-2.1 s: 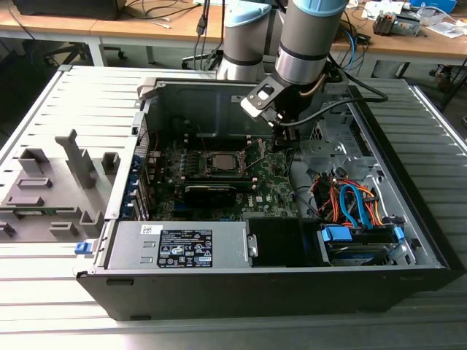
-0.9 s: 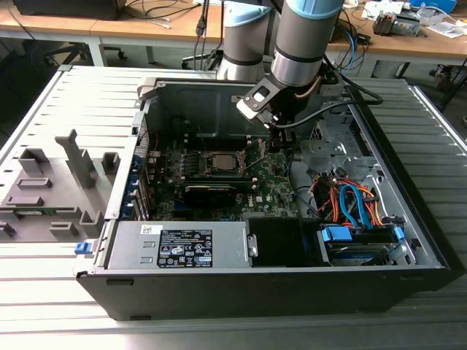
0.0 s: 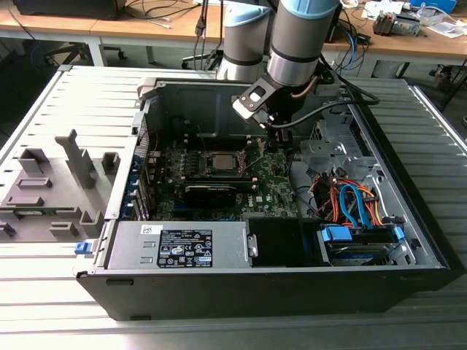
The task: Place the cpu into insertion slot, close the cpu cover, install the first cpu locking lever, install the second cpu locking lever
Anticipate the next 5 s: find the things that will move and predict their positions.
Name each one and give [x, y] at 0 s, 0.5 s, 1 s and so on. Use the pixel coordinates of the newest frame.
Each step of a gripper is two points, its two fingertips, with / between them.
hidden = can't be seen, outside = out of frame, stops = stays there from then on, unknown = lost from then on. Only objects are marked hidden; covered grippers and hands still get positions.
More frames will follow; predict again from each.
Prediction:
gripper: [270, 151]/[270, 151] [268, 151]/[268, 151] [267, 151]/[267, 151] [266, 151]/[266, 151] [264, 151]/[264, 151] [263, 151]/[263, 151] [262, 151]/[262, 151] stops

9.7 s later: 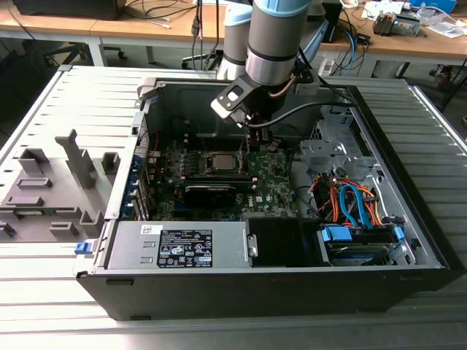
metal CPU socket cover: [244, 152] [243, 152] [242, 152] [241, 152] [240, 152] [234, 155] [224, 162] stops

